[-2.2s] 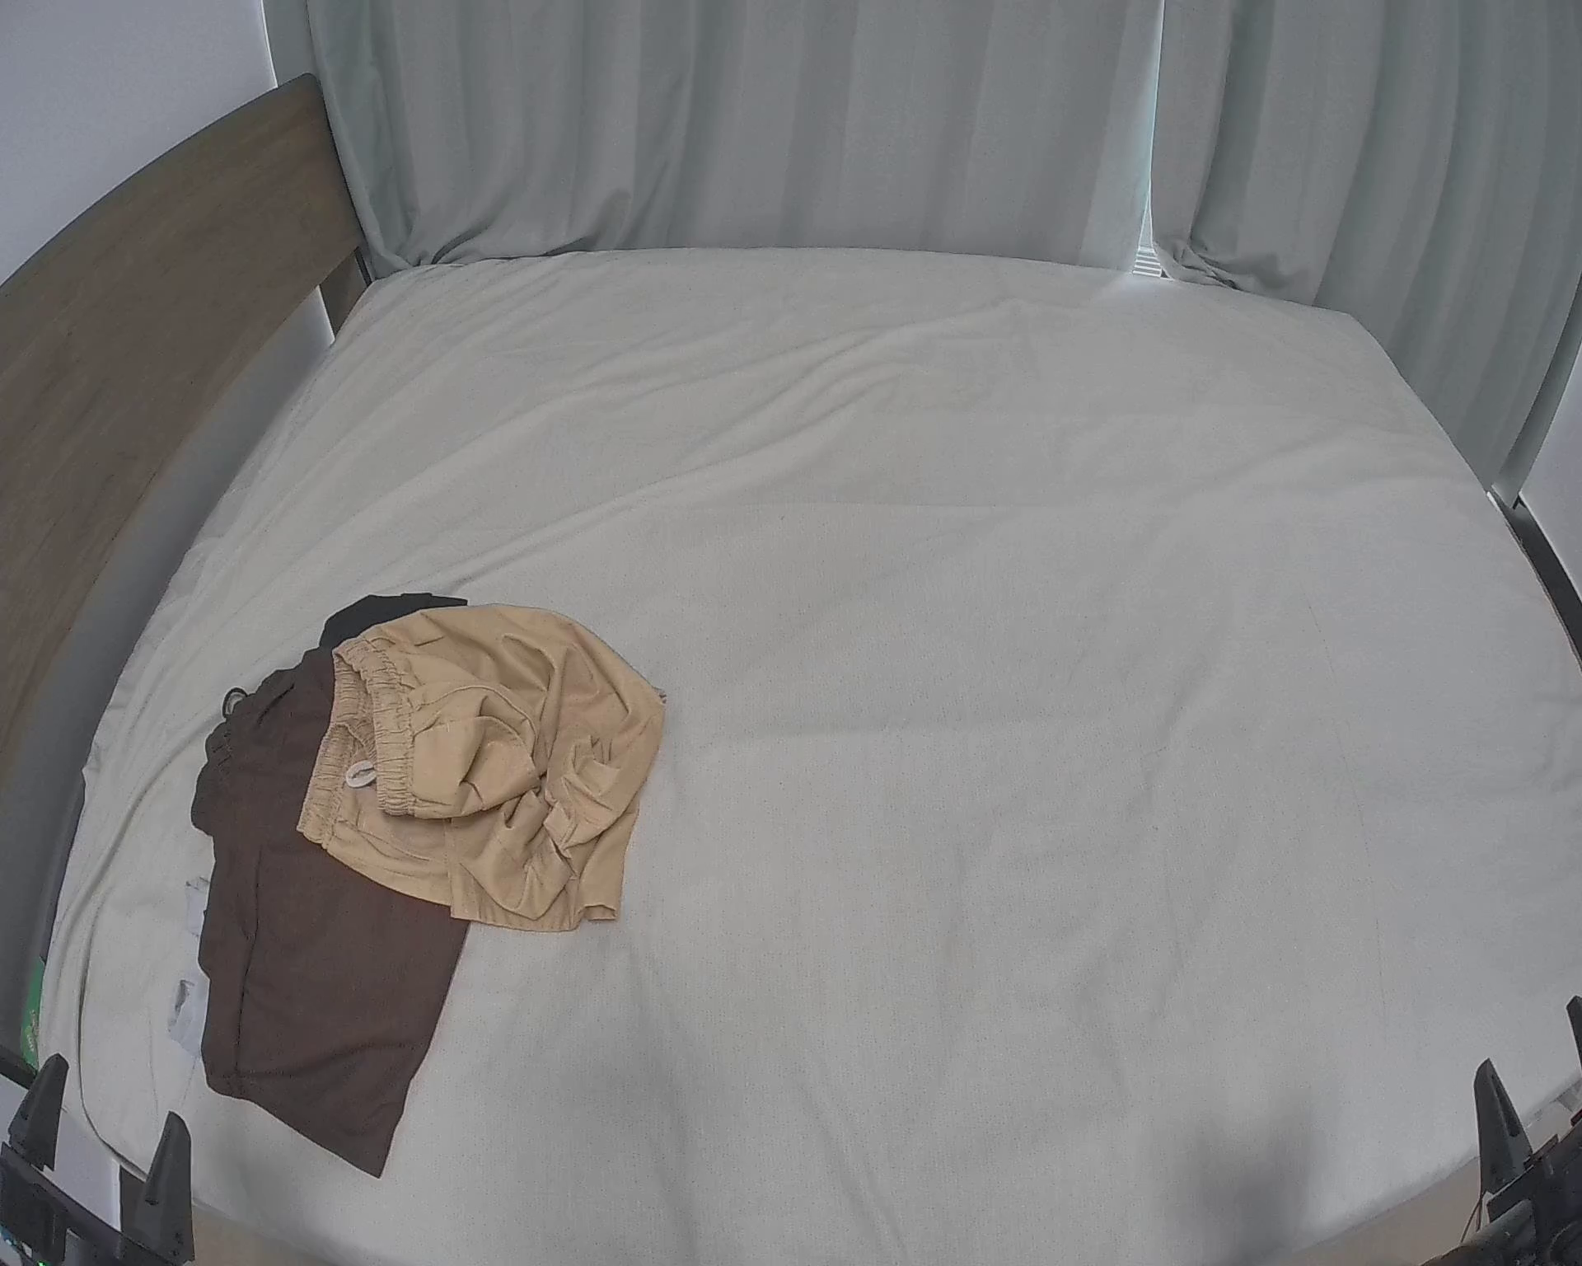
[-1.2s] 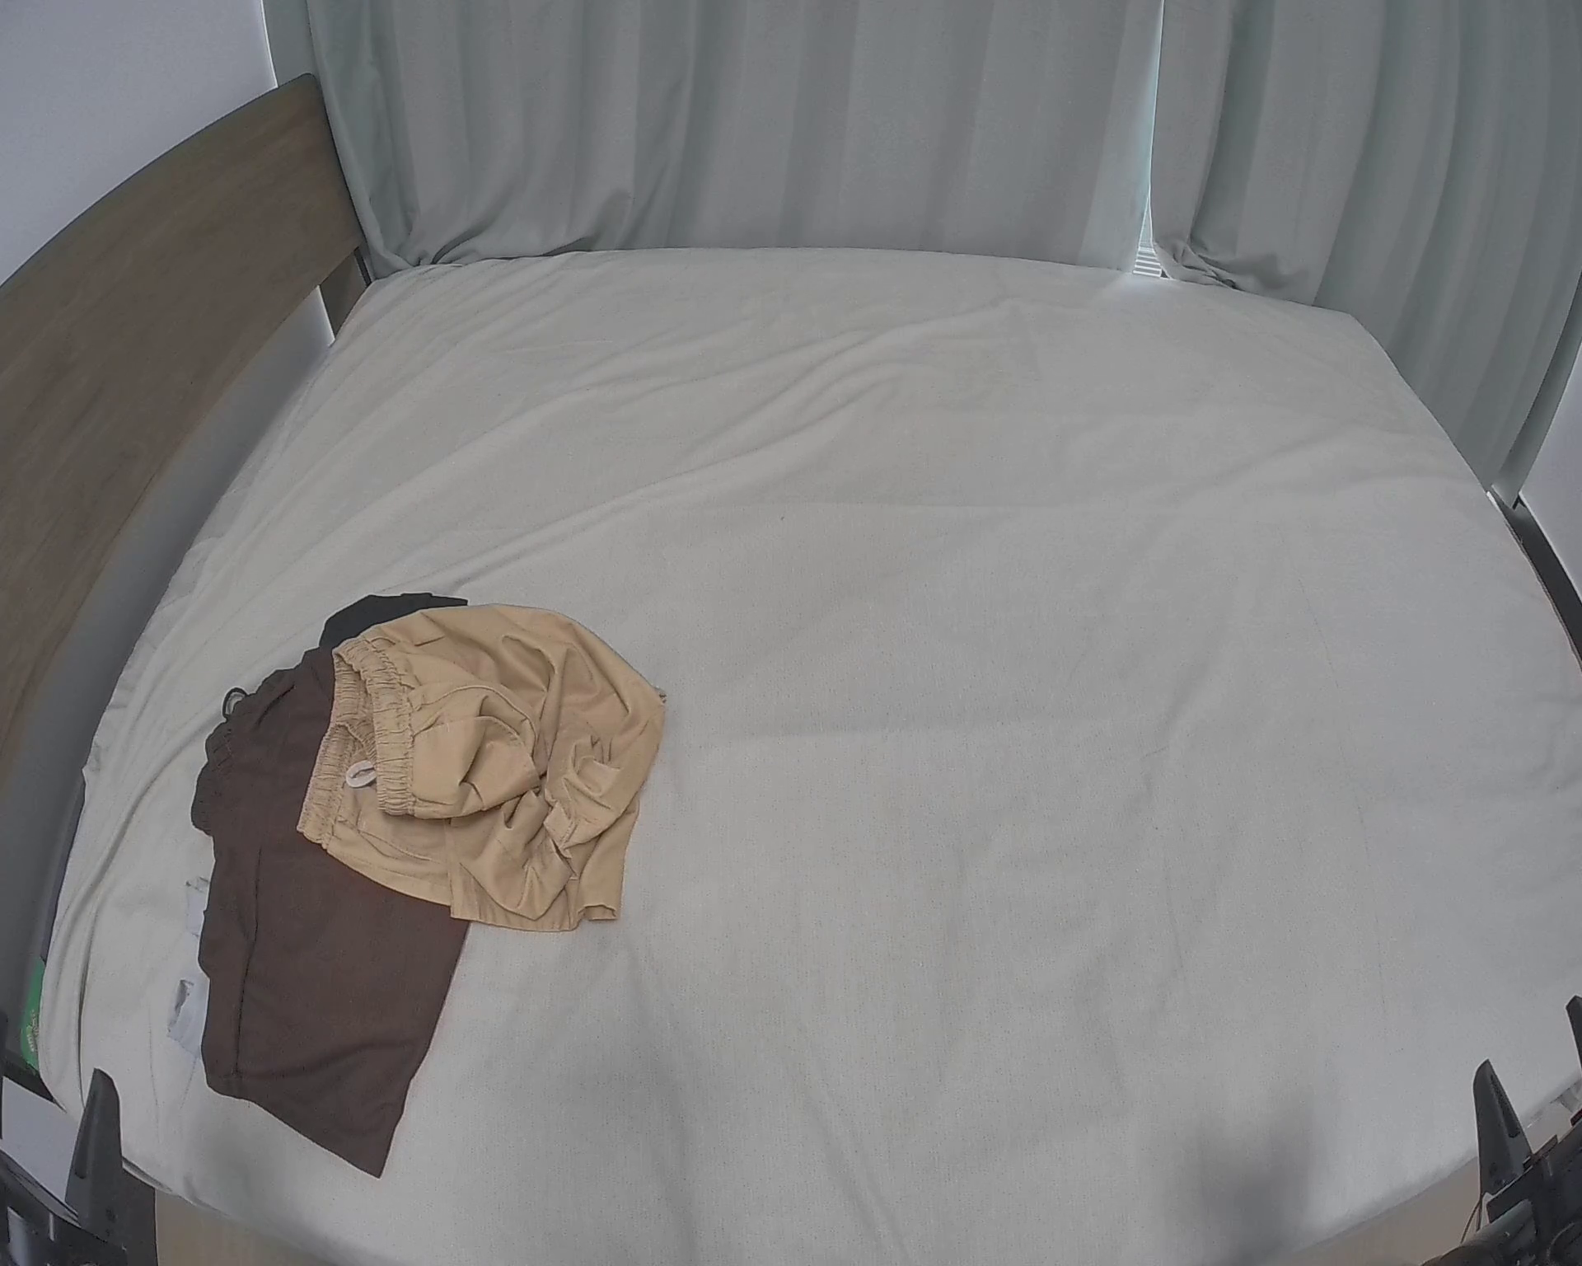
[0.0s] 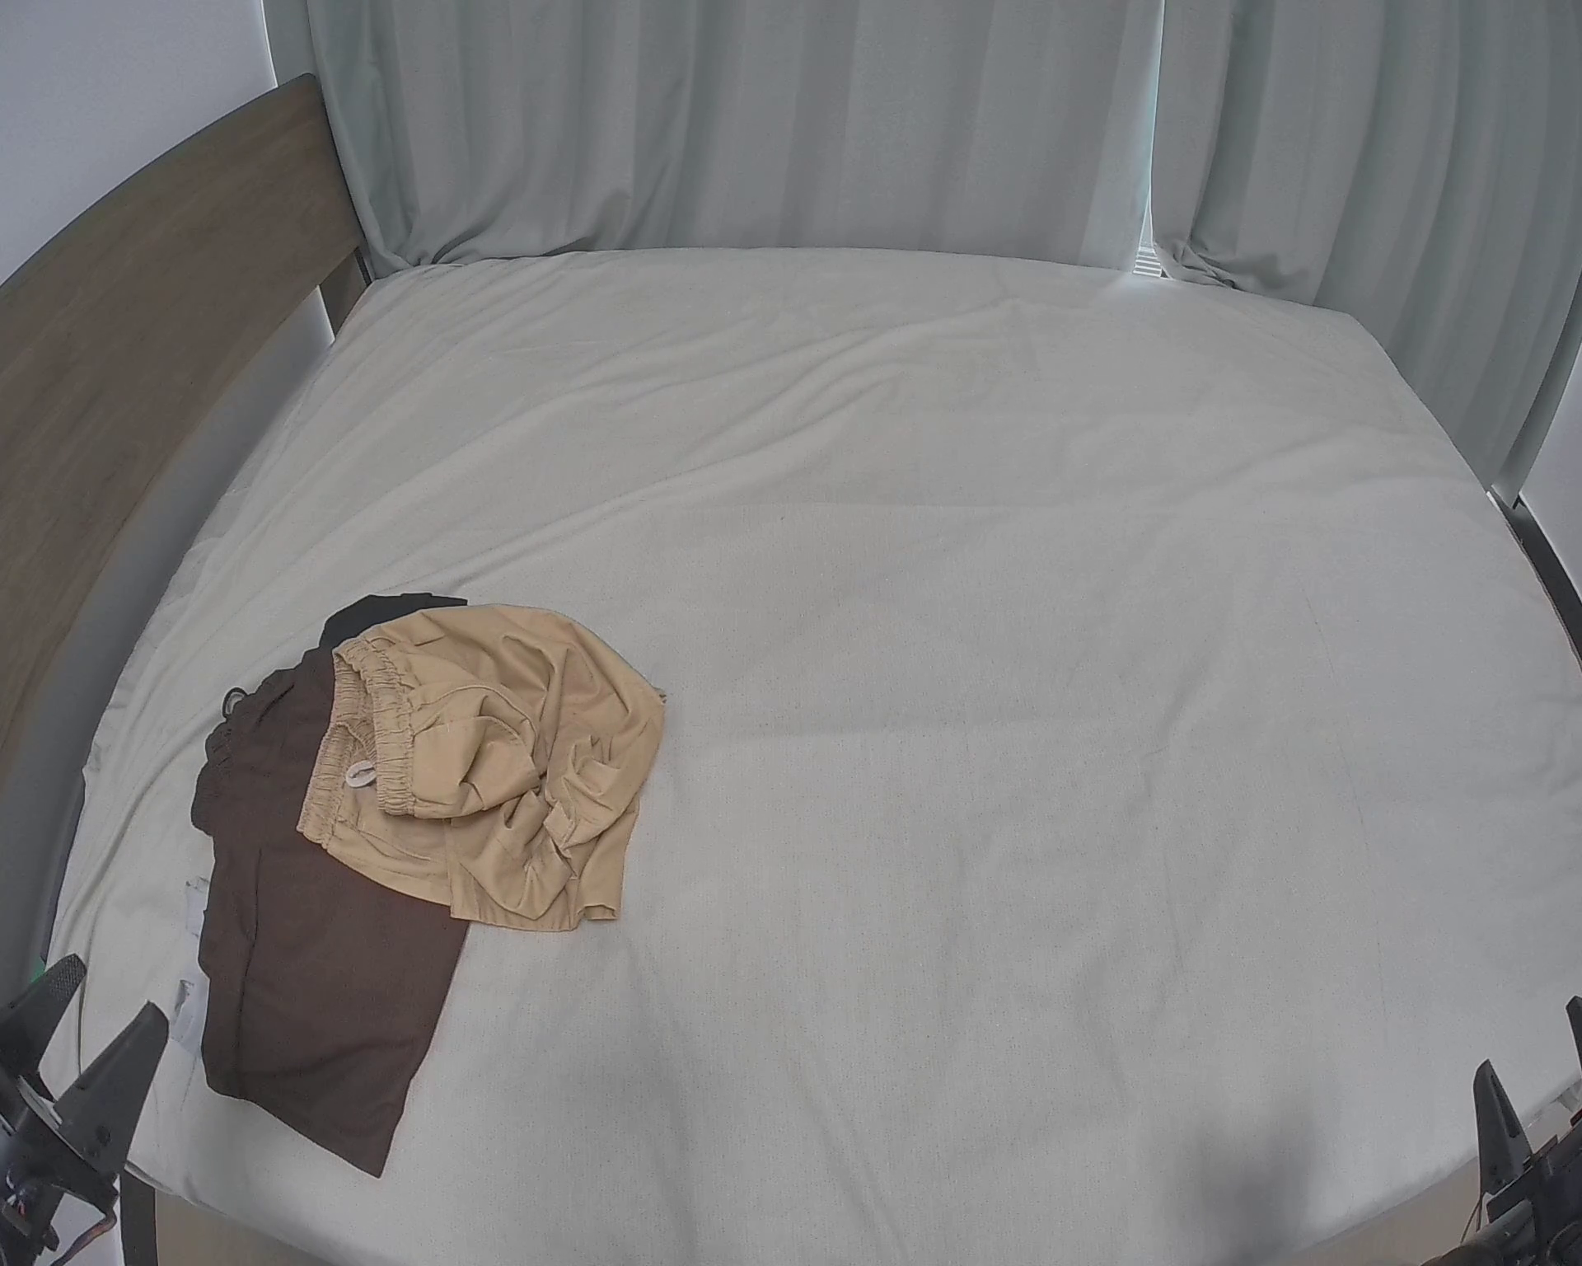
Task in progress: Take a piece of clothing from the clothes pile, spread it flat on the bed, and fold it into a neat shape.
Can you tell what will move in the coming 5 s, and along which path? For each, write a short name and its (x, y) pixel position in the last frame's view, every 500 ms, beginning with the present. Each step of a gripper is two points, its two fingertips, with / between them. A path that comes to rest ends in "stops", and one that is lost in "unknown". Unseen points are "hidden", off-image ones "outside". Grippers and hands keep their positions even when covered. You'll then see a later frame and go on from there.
robot's left gripper: (82, 962)/(158, 1012) (142, 906)/(221, 930) (202, 864)/(284, 860) (237, 826)/(311, 809) (275, 800)/(351, 778) (311, 786)/(387, 762) (337, 778)/(412, 753) (349, 764)/(420, 737) (374, 752)/(442, 726) (408, 738)/(471, 708) (421, 733)/(484, 704)

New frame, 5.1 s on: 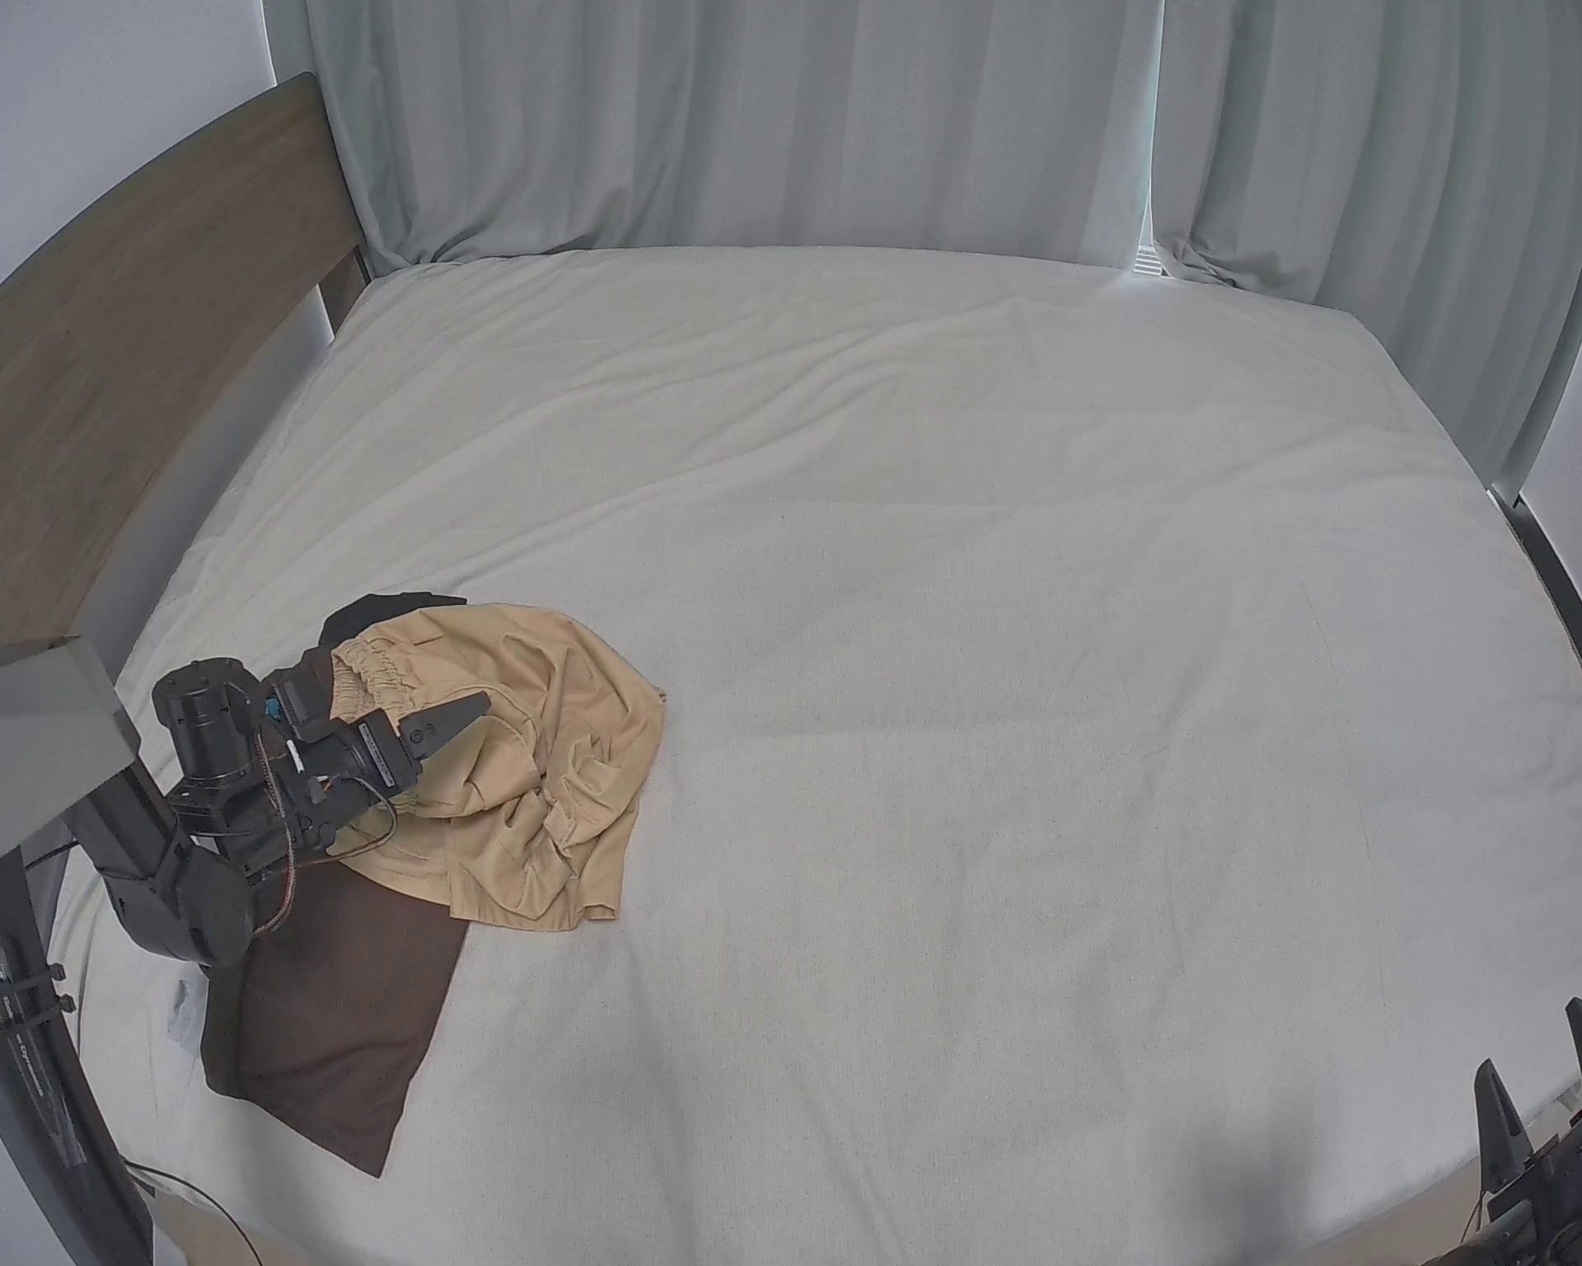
tan drawstring shorts: (489, 762) (489, 759) (489, 757) (492, 754) (495, 754) (501, 756) (506, 760) (517, 768) (536, 781) (549, 784) (606, 799)
robot's left gripper: (425, 735)/(487, 705) (456, 716)/(459, 714) (444, 707)/(447, 705) (433, 683)/(436, 681) (425, 658)/(427, 655) (430, 649)/(432, 646) (424, 671)/(426, 669) (442, 697)/(444, 694) (504, 752)/(505, 749) (549, 710)/(550, 704) (659, 656)/(660, 648)

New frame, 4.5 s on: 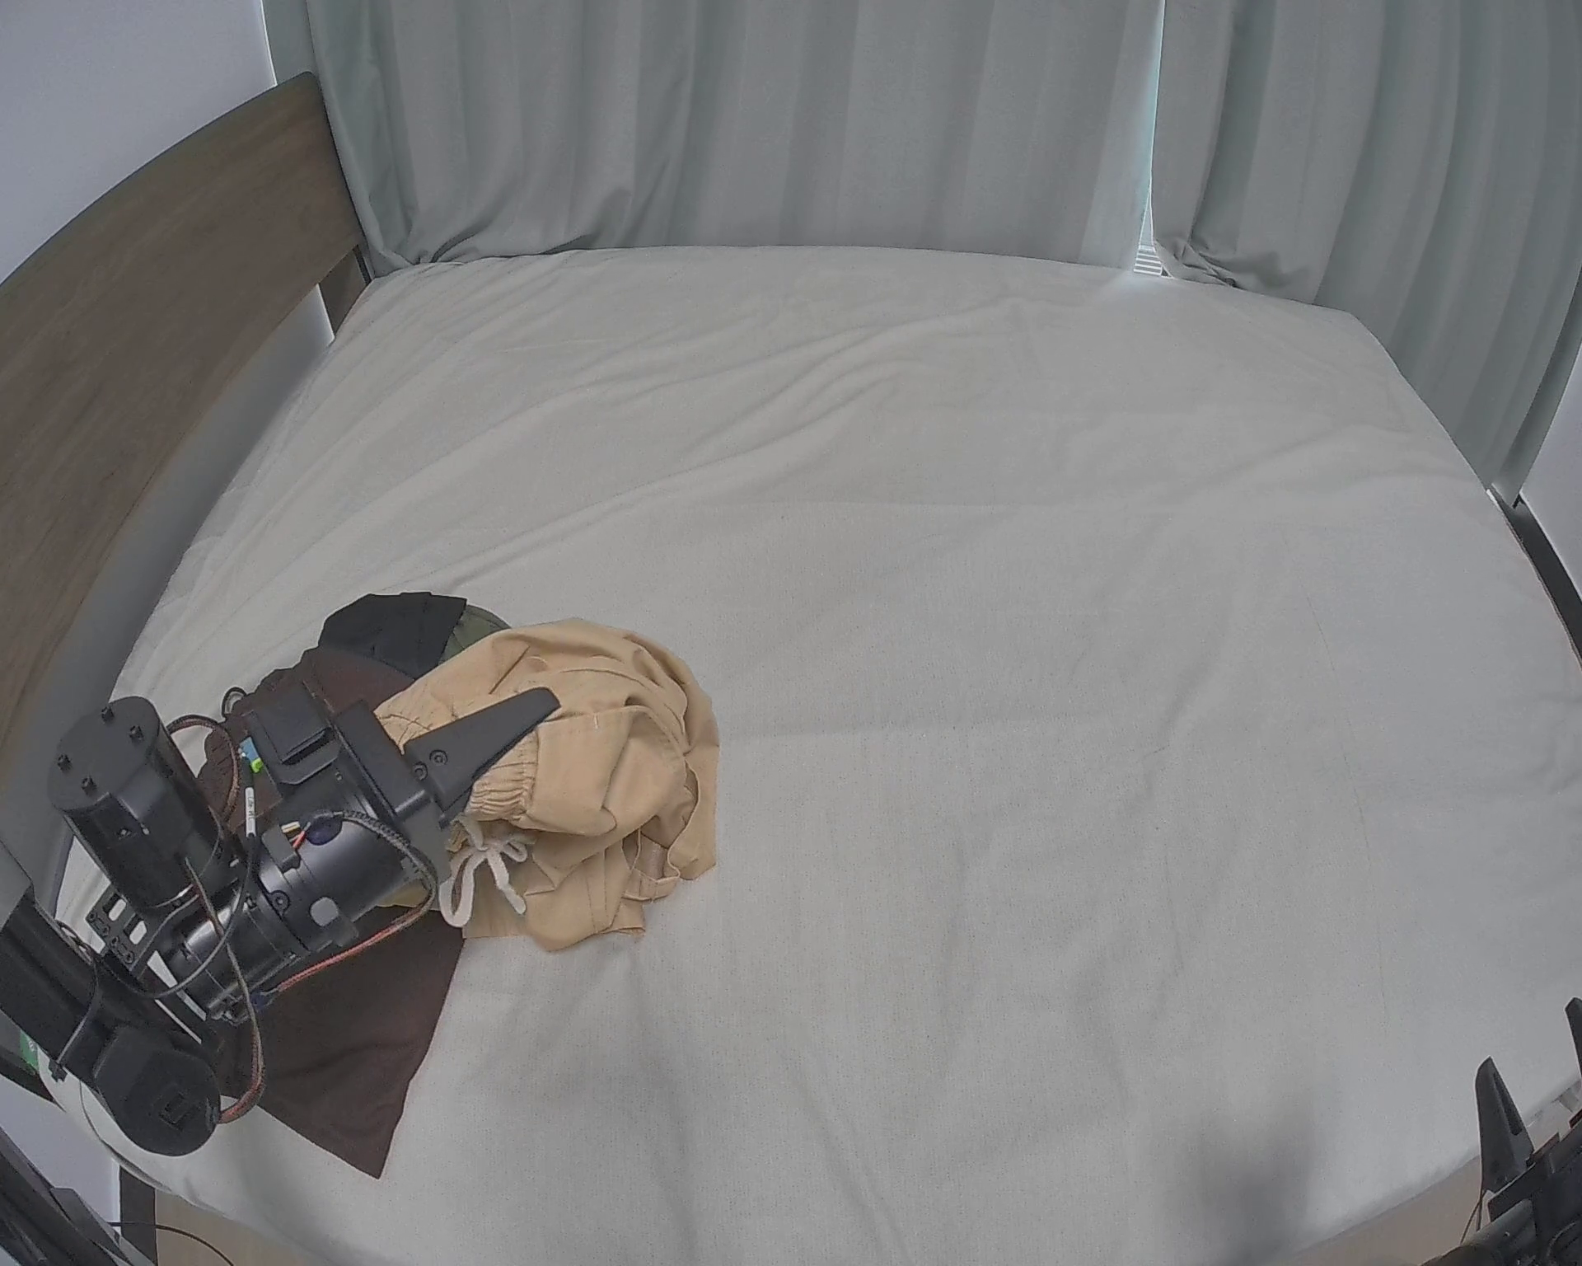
tan drawstring shorts: (549, 784) (606, 799) (750, 826) (895, 865) (1026, 885) (1142, 890) (1061, 907) (980, 923) (900, 940) (894, 946) (889, 947)
robot's left gripper: (549, 710)/(550, 704) (659, 656)/(660, 648) (781, 578)/(782, 570) (982, 664)/(987, 656) (1197, 642)/(1203, 634) (1385, 532)/(1392, 521) (1180, 566)/(1185, 556) (843, 698)/(847, 693) (674, 723)/(677, 720) (621, 754)/(625, 751) (613, 771)/(617, 768)

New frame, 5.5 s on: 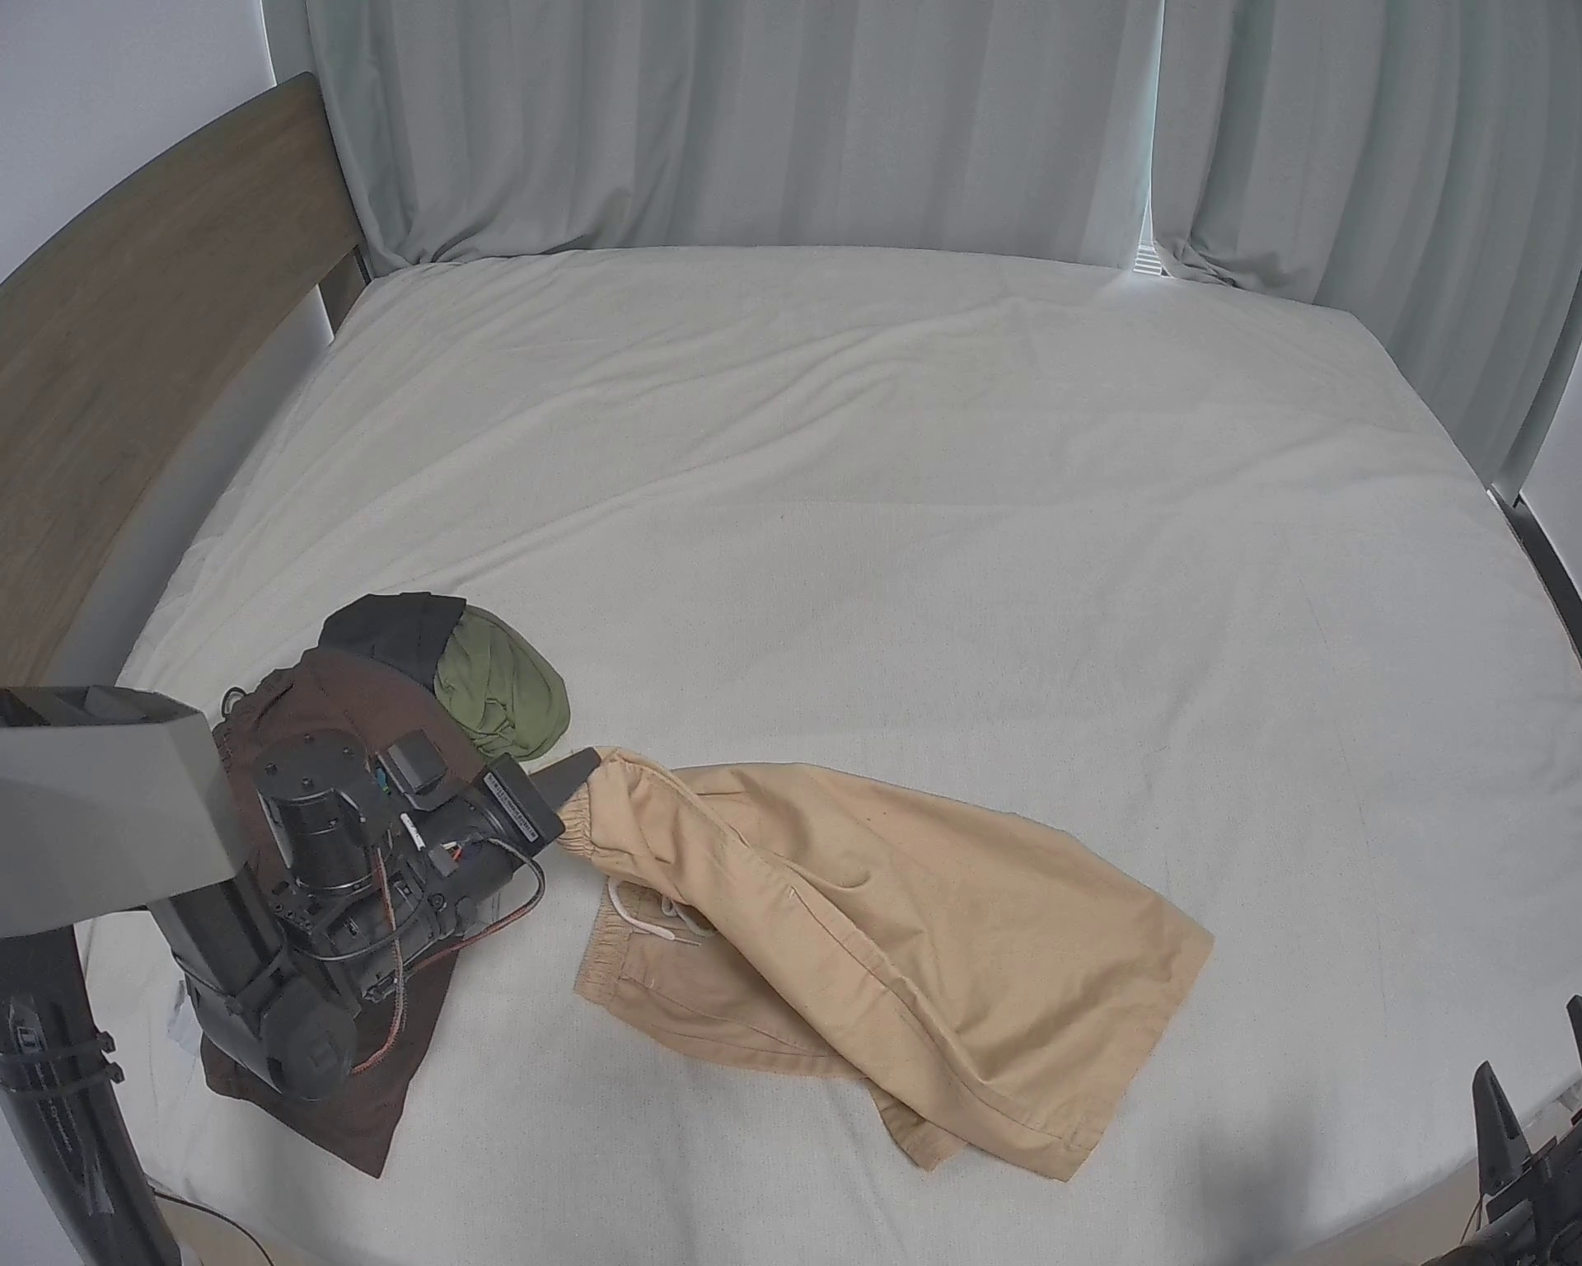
robot's right gripper: (1485, 1064)/(1572, 1000) (1478, 1072)/(1566, 1003) (1568, 968)/outside (1441, 977)/(1484, 919) (1323, 986)/(1366, 922) (1256, 1018)/(1308, 974) (1200, 1038)/(1255, 1001) (1155, 1067)/(1210, 1038) (1117, 1068)/(1174, 1042) (1089, 1070)/(1146, 1046) (1066, 1105)/(1127, 1082)

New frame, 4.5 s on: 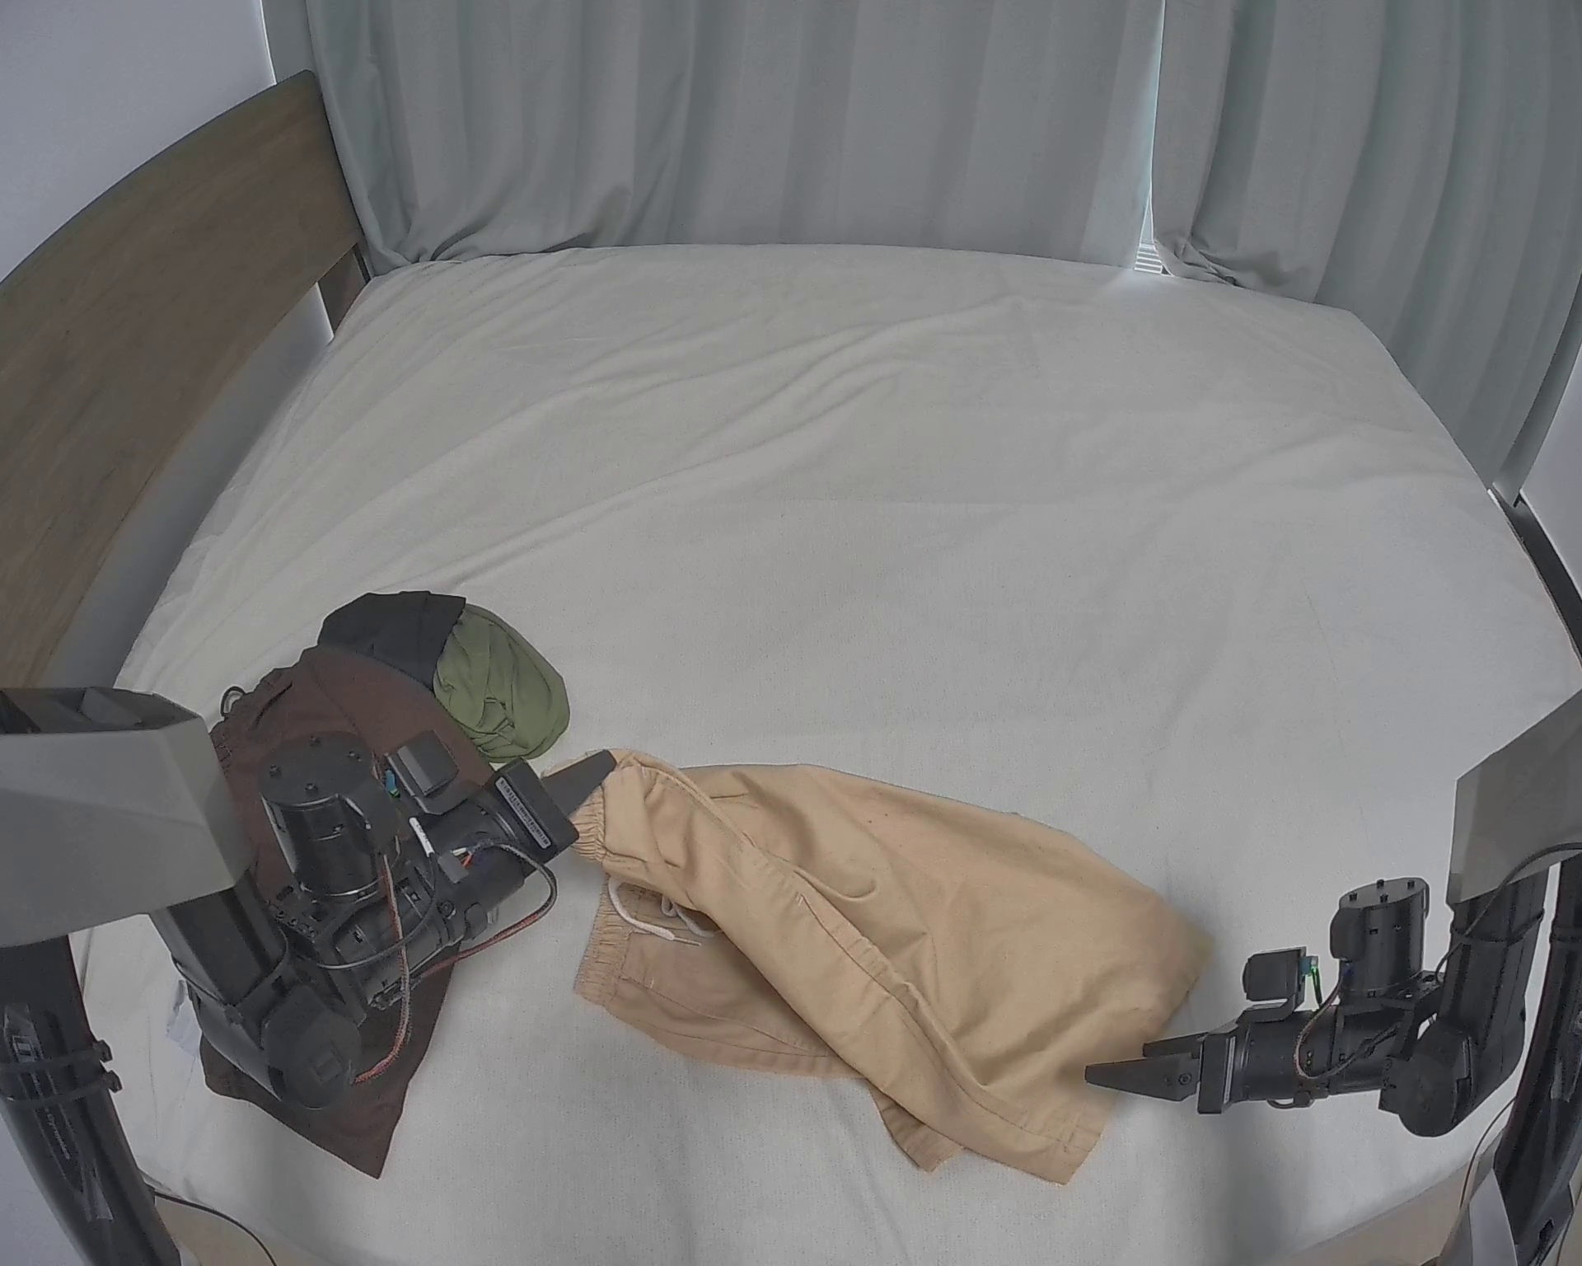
robot's right gripper: (1089, 1070)/(1146, 1046) (1066, 1105)/(1127, 1082) (1047, 1113)/(1108, 1087) (1068, 1106)/(1073, 1103) (1119, 996)/(1121, 996) (1186, 834)/(1187, 835) (1220, 777)/(1221, 778) (1202, 812)/(1203, 813) (1165, 810)/(1202, 840) (1139, 818)/(1177, 845) (1111, 818)/(1151, 843)

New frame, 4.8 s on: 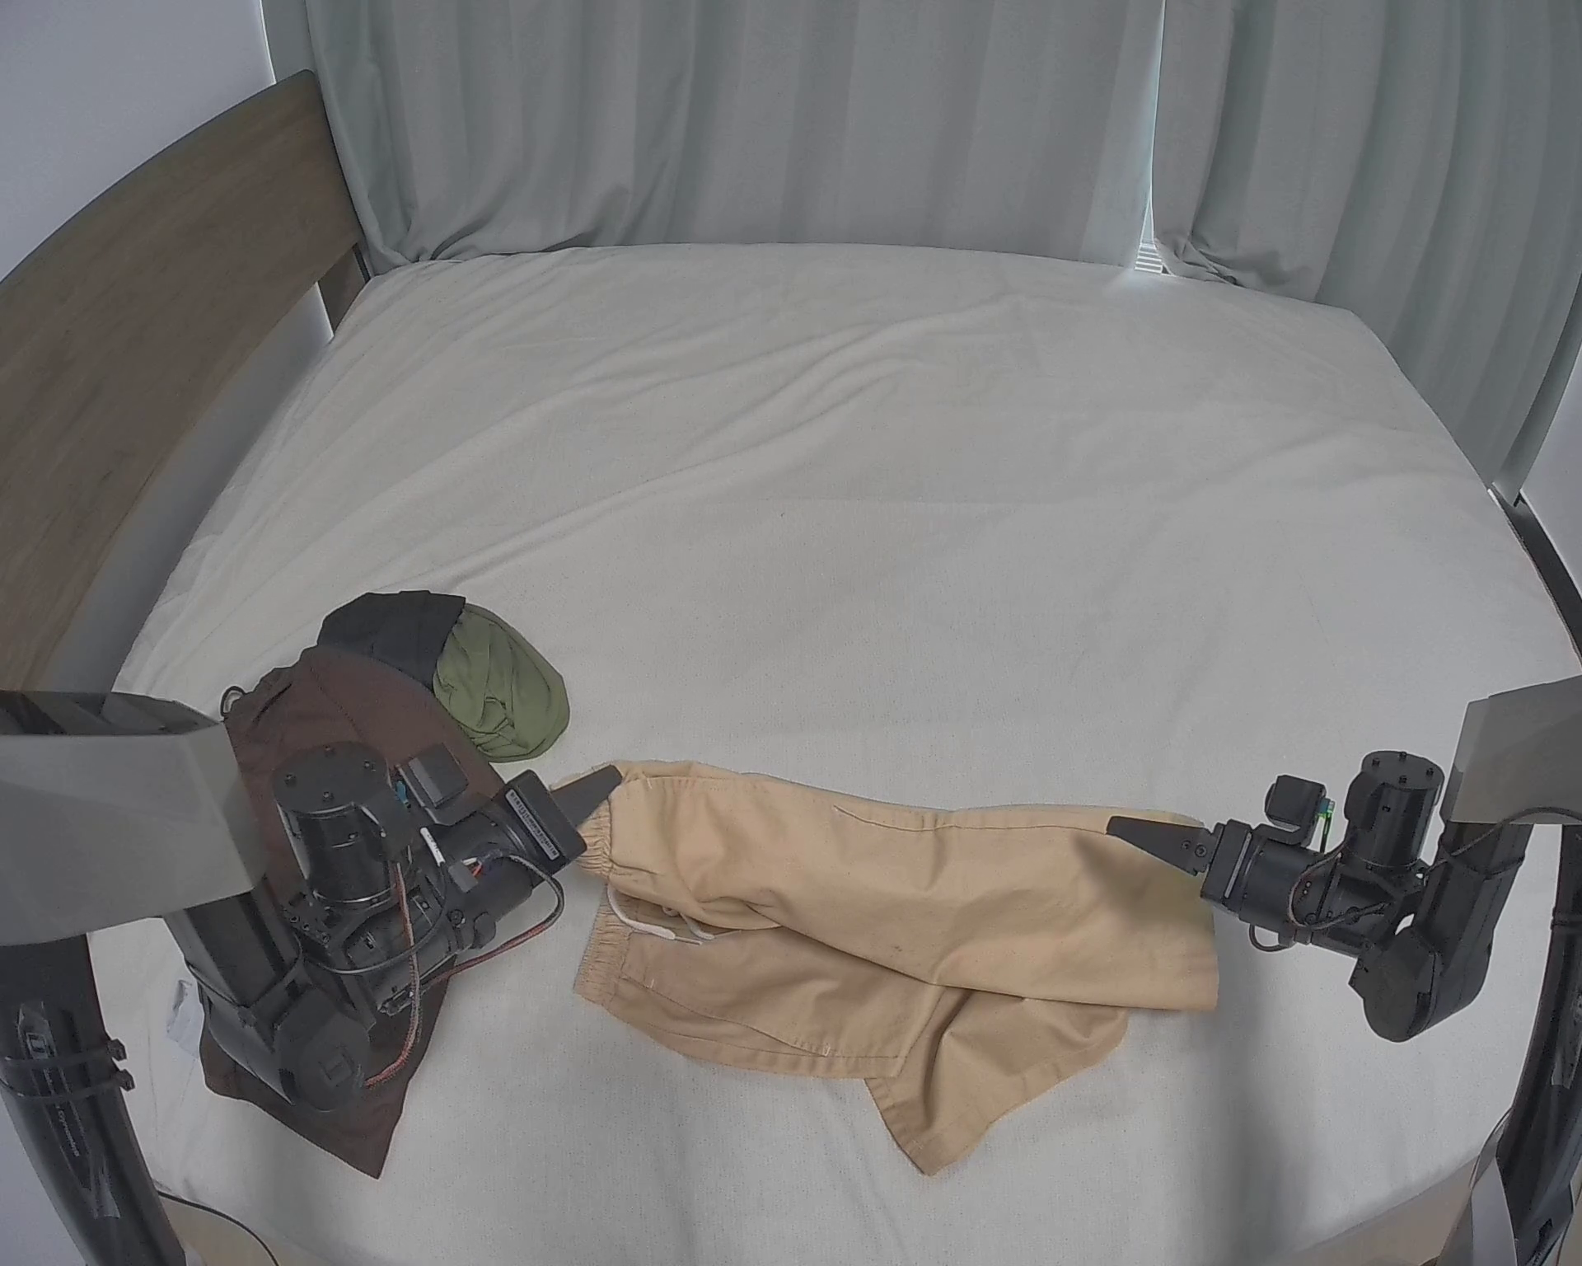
tan drawstring shorts: (892, 932) (885, 915) (878, 898) (870, 880) (859, 847) (855, 827) (856, 812) (859, 807) (859, 801) stops
robot's left gripper: (613, 782)/(617, 779) (612, 780)/(617, 777) (606, 750)/(610, 747) (580, 660)/(584, 656) (561, 605)/(565, 601) (544, 578)/(548, 573) (535, 563)/(537, 559) (525, 562)/(528, 558) (514, 559)/(517, 555) (493, 556)/(495, 551) (482, 560)/(485, 556)
robot's right gripper: (1114, 822)/(1153, 847) (1125, 827)/(1138, 836) (1140, 803)/(1141, 804) (1163, 752)/(1164, 753) (1180, 718)/(1181, 719) (1191, 689)/(1192, 690) (1213, 651)/(1214, 652) (1231, 626)/(1231, 627) (1239, 617)/(1240, 618) (1250, 610)/(1251, 610) (1254, 606)/(1255, 607)

